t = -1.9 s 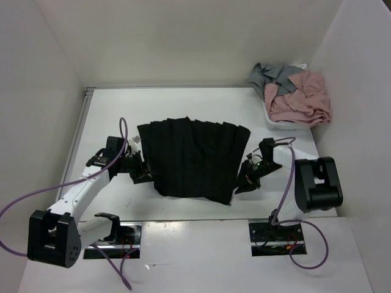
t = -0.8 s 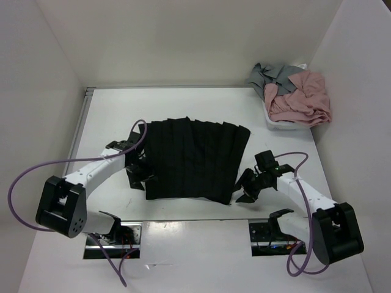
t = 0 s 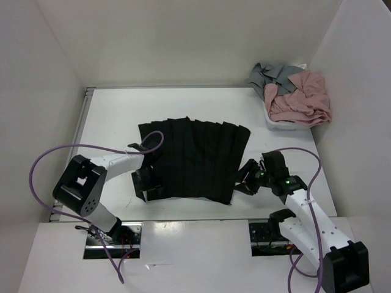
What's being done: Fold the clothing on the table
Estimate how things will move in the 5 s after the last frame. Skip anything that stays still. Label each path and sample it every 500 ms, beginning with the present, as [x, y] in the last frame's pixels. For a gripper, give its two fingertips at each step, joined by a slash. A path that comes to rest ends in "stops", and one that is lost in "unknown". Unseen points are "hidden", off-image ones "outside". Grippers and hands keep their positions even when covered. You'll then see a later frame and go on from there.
black pleated skirt: [193, 159] [193, 159] [193, 159] [194, 159] [194, 159] [194, 159] [194, 158] [194, 158] [197, 156] [199, 153] [199, 145]
robot's left gripper: [146, 200]/[159, 196] [145, 191]/[158, 186] [145, 194]/[156, 191] [153, 189]/[153, 189] [153, 189]/[153, 189] [154, 190]/[154, 190] [155, 190]/[155, 190] [155, 190]/[155, 190] [160, 186]/[160, 186] [155, 175]/[155, 175] [158, 168]/[158, 168]
robot's right gripper: [228, 180]/[233, 187] [228, 184]/[234, 191] [229, 182]/[234, 189] [229, 188]/[235, 195] [222, 184]/[229, 191] [226, 184]/[231, 189] [228, 195]/[233, 199] [225, 200]/[225, 200] [231, 185]/[231, 185] [235, 185]/[235, 185] [234, 168]/[234, 168]

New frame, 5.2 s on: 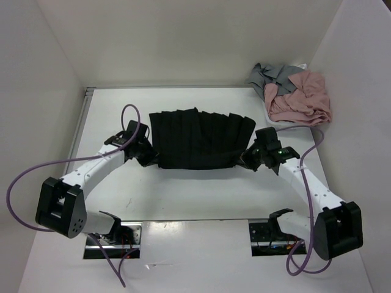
black pleated skirt: [199, 140] [199, 139] [199, 139] [198, 139] [198, 132] [197, 126] [196, 123] stops
robot's left gripper: [159, 161]/[159, 161] [158, 154]/[158, 154] [154, 154]/[154, 154] [156, 142]/[156, 142] [158, 129]/[158, 129] [158, 118]/[159, 117] [154, 111]/[162, 102] [153, 118]/[163, 109] [157, 129]/[169, 121] stops
robot's right gripper: [237, 162]/[237, 162] [238, 156]/[238, 156] [240, 154]/[240, 154] [237, 148]/[237, 148] [237, 133]/[237, 133] [232, 116]/[233, 119] [229, 103]/[234, 109] [236, 121]/[243, 129] [239, 133]/[246, 141] [237, 130]/[244, 138] [236, 131]/[238, 133]

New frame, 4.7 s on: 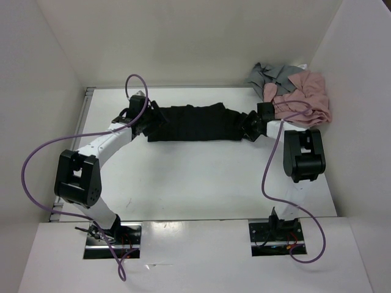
black pleated skirt: [195, 123] [193, 123] [189, 124] [188, 123] [182, 122] [180, 123] [178, 123] stops
robot's left gripper: [157, 129]/[169, 121] [156, 128]/[168, 120] [155, 130]/[168, 122] [156, 132]/[168, 125] [160, 134]/[172, 127] [180, 126]/[189, 119] [168, 129]/[177, 120] [136, 118]/[145, 107] [140, 123]/[149, 113] [160, 146]/[170, 138] [168, 137]/[177, 131]
robot's right gripper: [236, 129]/[243, 137] [235, 131]/[235, 131] [227, 133]/[227, 133] [229, 132]/[229, 132] [207, 105]/[207, 105] [207, 126]/[207, 126] [196, 108]/[196, 108] [174, 148]/[179, 149] [163, 124]/[175, 126] [178, 124]/[191, 126] [201, 116]/[213, 121]

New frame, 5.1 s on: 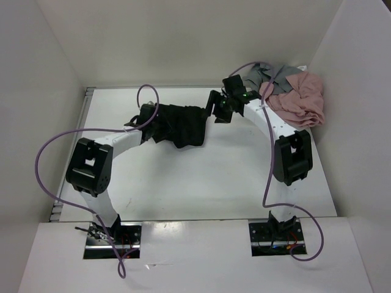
black pleated skirt: [175, 125] [176, 124] [176, 123] [174, 123] [173, 123] [173, 123] [174, 123] [191, 119] [204, 117] [204, 123] [207, 130]
robot's left gripper: [168, 137]/[176, 131] [176, 129]/[176, 129] [182, 113]/[182, 113] [167, 113]/[169, 112] [157, 118]/[170, 111] [157, 115]/[170, 108] [158, 121]/[170, 114] [154, 123]/[167, 116] [160, 129]/[173, 123] [161, 130]/[174, 123] [177, 122]/[190, 117]
robot's right gripper: [202, 117]/[214, 121] [203, 119]/[215, 123] [203, 118]/[215, 123] [203, 121]/[214, 126] [197, 130]/[207, 137] [196, 129]/[204, 138] [194, 130]/[198, 135] [200, 133]/[200, 133] [223, 118]/[223, 118] [217, 122]/[217, 122] [228, 143]/[228, 143]

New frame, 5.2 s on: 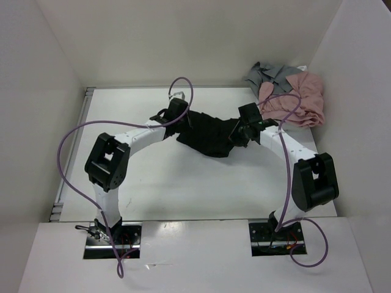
black pleated skirt: [210, 134] [211, 137] [211, 137] [210, 136] [210, 136] [205, 136] [202, 136] [194, 143] [190, 150] [190, 151] [186, 149]
robot's left gripper: [186, 127]/[191, 126] [200, 136]/[200, 136] [200, 135]/[200, 135] [207, 131]/[207, 131] [210, 145]/[210, 145] [204, 150]/[204, 150] [193, 144]/[193, 144] [169, 124]/[169, 124] [171, 132]/[171, 132] [197, 145]/[197, 145] [189, 151]/[189, 151]
robot's right gripper: [229, 142]/[229, 142] [229, 146]/[229, 146] [229, 147]/[229, 147] [229, 147]/[229, 147] [225, 136]/[225, 136] [200, 131]/[200, 131] [196, 133]/[196, 133] [181, 144]/[185, 145] [174, 147]/[182, 149] [207, 134]/[207, 134] [211, 135]/[211, 135]

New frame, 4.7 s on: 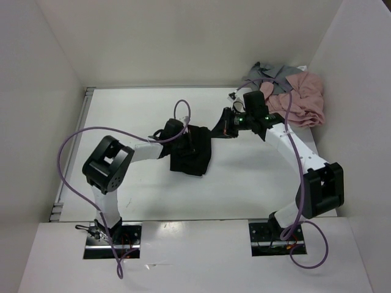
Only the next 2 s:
black pleated skirt: [190, 151] [184, 148] [179, 146] stops
robot's left gripper: [200, 152]/[200, 152] [188, 150]/[188, 150] [174, 130]/[182, 128] [120, 141]/[136, 135] [113, 156]/[129, 149]
robot's right gripper: [209, 135]/[209, 135] [212, 135]/[212, 136] [218, 140]/[226, 143] [256, 130]/[273, 136] [276, 136]/[294, 145]

